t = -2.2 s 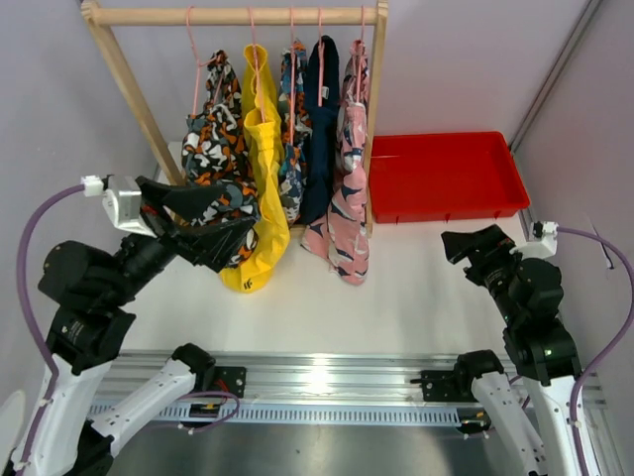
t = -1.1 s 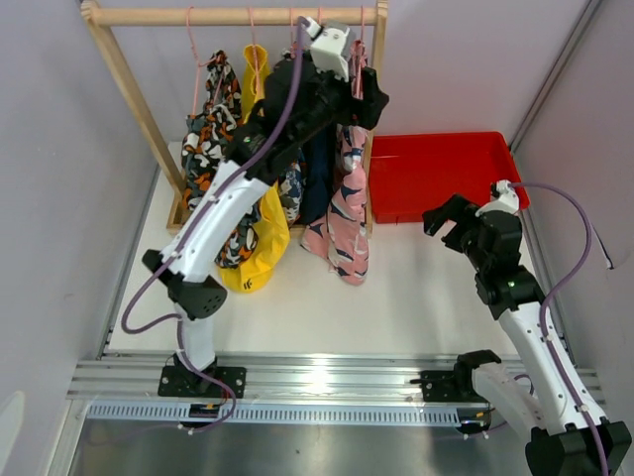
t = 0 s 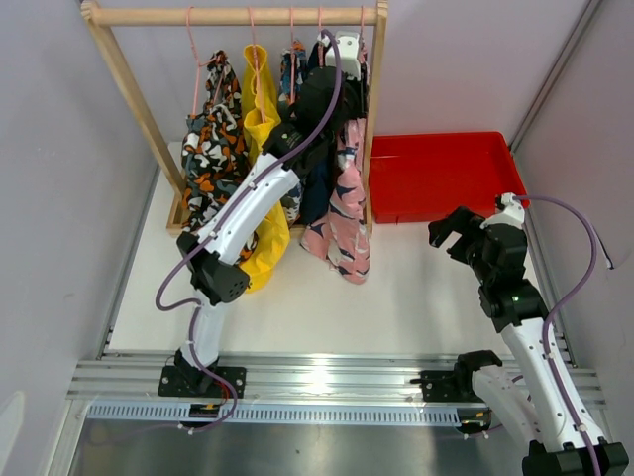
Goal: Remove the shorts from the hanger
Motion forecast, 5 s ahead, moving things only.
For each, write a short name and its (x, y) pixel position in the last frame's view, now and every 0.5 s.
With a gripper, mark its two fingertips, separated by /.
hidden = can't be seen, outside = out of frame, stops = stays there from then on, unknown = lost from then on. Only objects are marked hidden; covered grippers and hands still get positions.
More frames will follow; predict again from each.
pink patterned shorts: (345, 183) (342, 177) (313, 194) (288, 222) (284, 259) (296, 274) (312, 260) (342, 253) (349, 251) (404, 161) (380, 190)
pink wire hanger: (360, 79) (354, 75) (316, 106) (281, 153) (268, 197) (278, 205) (285, 196) (301, 171) (323, 136) (332, 114) (332, 87)
robot's left gripper: (353, 87)/(366, 89) (348, 84)/(348, 84) (310, 76)/(310, 76) (279, 191)/(279, 191) (245, 217)/(245, 217) (266, 225)/(266, 225) (268, 223)/(268, 223) (272, 207)/(272, 207) (314, 162)/(314, 162) (306, 158)/(306, 158) (329, 127)/(329, 127)
robot's right gripper: (432, 224)/(462, 237) (432, 224)/(462, 236) (432, 224)/(461, 235) (422, 208)/(450, 201) (404, 203)/(427, 182) (388, 198)/(388, 198) (454, 155)/(454, 155) (412, 188)/(412, 188) (403, 137)/(403, 137) (468, 24)/(468, 24) (395, 110)/(395, 110)

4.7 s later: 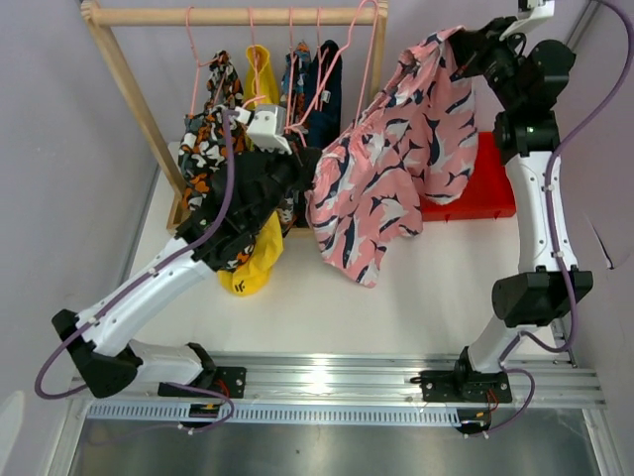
pink patterned shorts: (391, 159) (369, 220) (377, 229) (419, 162) (466, 141) (480, 147) (462, 165) stops
pink wire hanger: (335, 101) (330, 75) (310, 117) (292, 170) (303, 184) (323, 163) (324, 139) (306, 140) (322, 115) (341, 98) (352, 79)
robot's left gripper: (318, 150)/(318, 150) (320, 95)/(322, 95) (286, 42)/(286, 42) (291, 109)/(291, 109) (273, 121)/(273, 121) (334, 95)/(334, 95) (329, 69)/(329, 69) (289, 74)/(289, 74) (343, 48)/(343, 48) (334, 12)/(334, 12) (345, 3)/(345, 3)
robot's right gripper: (451, 33)/(451, 33) (396, 156)/(396, 156) (398, 210)/(398, 210) (461, 55)/(461, 55) outside (456, 120)/(470, 125) (445, 170)/(461, 173) (444, 182)/(459, 185) (446, 194)/(461, 197) (440, 203)/(454, 205) (439, 205)/(453, 207)

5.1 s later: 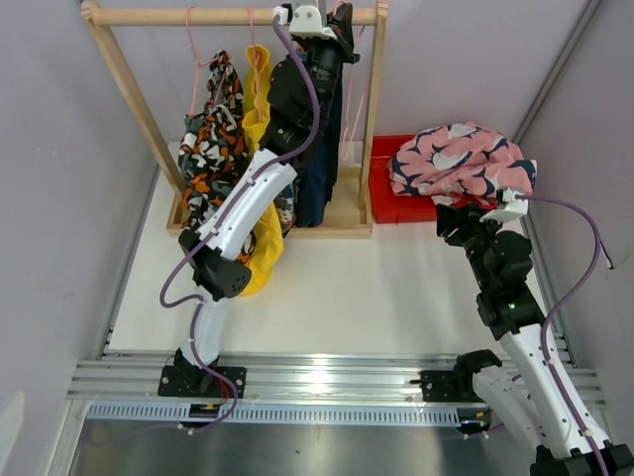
pink wire hanger: (355, 74) (352, 170) (329, 173) (331, 176) (332, 177) (332, 177) (332, 177) (332, 177) (332, 176) (334, 172) (337, 169)
navy shorts: (319, 134) (319, 134) (319, 134) (318, 128) (317, 128) (317, 133) (312, 124) (303, 121) stops
pink wire hanger: (318, 79) (318, 79) (318, 79) (318, 79) (318, 79) (317, 79) (311, 79) stops
robot's left gripper: (347, 5)/(347, 5) outside (325, 43)/(366, 52) (337, 158)/(361, 172) (363, 195)/(382, 206) (407, 231)/(431, 259) (336, 181)/(366, 189) (302, 177)/(331, 179) (317, 187)/(341, 188) (323, 198)/(337, 197) (329, 196)/(329, 196)
robot's right gripper: (439, 205)/(453, 207) (438, 206)/(452, 208) (437, 205)/(451, 208) (432, 213)/(445, 214) (437, 223)/(451, 224) (436, 224)/(450, 226) (439, 226)/(454, 227) (435, 228)/(449, 230) stops

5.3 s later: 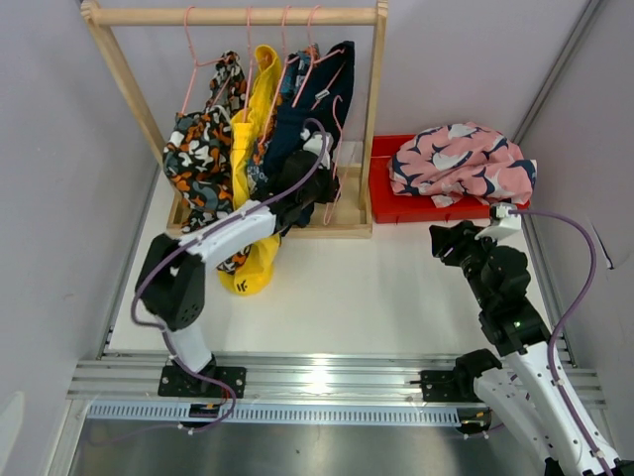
pink wire hanger: (338, 167) (345, 124) (348, 85) (347, 84) (347, 93) (341, 93) (350, 94) stops
navy shorts: (305, 124) (311, 132) (315, 139) (315, 139) (315, 139) (315, 139) (315, 139) (315, 139) (315, 139) (314, 139) (295, 149)
pink wire hanger: (309, 79) (313, 80) (314, 81) (314, 81) (314, 81) (314, 81) (314, 81) (314, 81) (314, 81) (312, 80) (284, 86)
robot's left gripper: (333, 187)/(333, 187) (331, 176)/(331, 176) (344, 119)/(344, 119) (343, 112)/(344, 112) (328, 144)/(360, 152) (253, 121)/(295, 128) (290, 99)/(322, 103) (300, 81)/(326, 83) (308, 92)/(325, 94) (312, 91)/(312, 91) (286, 79)/(286, 79)
robot's right gripper: (432, 226)/(446, 228) (440, 226)/(453, 228) (449, 233)/(462, 235) (456, 237)/(469, 240) (455, 237)/(469, 240) (452, 237)/(467, 241) (455, 241)/(470, 245) stops

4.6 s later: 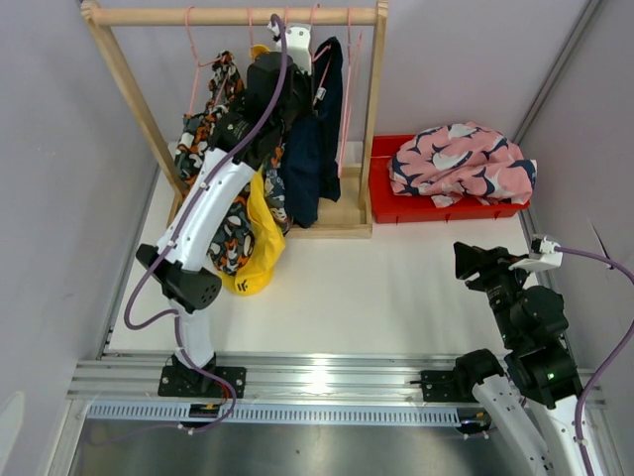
navy shorts: (313, 139) (288, 154) (251, 245) (262, 285) (258, 284) (257, 280) (256, 280) (285, 250) (315, 259) (300, 286) (399, 336)
pink wire hanger: (311, 79) (273, 89) (252, 192) (244, 225) (248, 220) (254, 214) (253, 212) (262, 201) (265, 178) (254, 157) (292, 157)
robot's left gripper: (309, 89)/(309, 89) (266, 91)/(266, 91) (244, 229)/(244, 229) (206, 250)/(206, 250) (227, 242)/(227, 242) (230, 235)/(230, 235) (228, 234)/(228, 234) (225, 239)/(225, 239) (236, 237)/(236, 237) (242, 207)/(242, 207) (290, 168)/(290, 168)
robot's right gripper: (457, 242)/(473, 246) (456, 243)/(471, 246) (404, 243)/(428, 228) (361, 231)/(386, 205) (338, 238)/(366, 209) (385, 233)/(419, 210) (328, 233)/(344, 220) (406, 176)/(406, 176) (417, 173)/(417, 173) (395, 212)/(395, 212) (418, 293)/(418, 293)

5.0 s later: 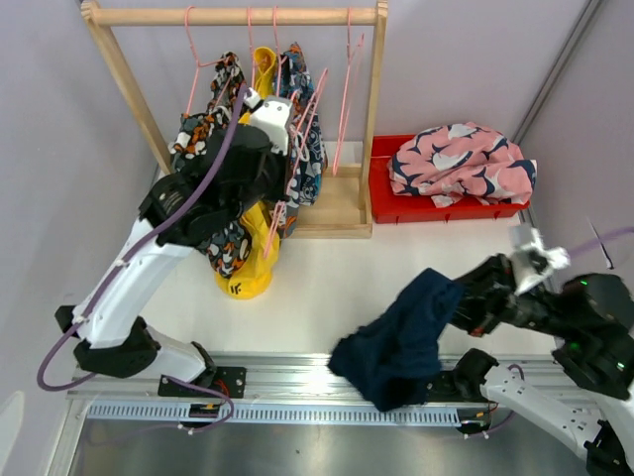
navy shorts: (398, 342) (409, 204) (412, 165) (409, 182) stops
pink wire hanger: (292, 159) (295, 129) (297, 117) (305, 105) (316, 93) stops
robot's left gripper: (289, 171)/(289, 171) (297, 126)/(297, 126) (292, 131)/(292, 131) (303, 109)/(303, 109) (325, 84)/(325, 84) (325, 73)/(329, 73) (285, 79)/(317, 80) (263, 82)/(282, 84) (276, 98)/(291, 99) (275, 102)/(292, 103) (283, 109)/(288, 109)
robot's right gripper: (411, 293)/(411, 293) (436, 116)/(436, 116) (481, 67)/(481, 67) (426, 186)/(457, 197) (391, 209)/(425, 217) (380, 228)/(415, 234) (378, 233)/(413, 238) (376, 240)/(412, 244) (387, 246)/(423, 252) (388, 249)/(424, 254) (390, 252)/(426, 257)

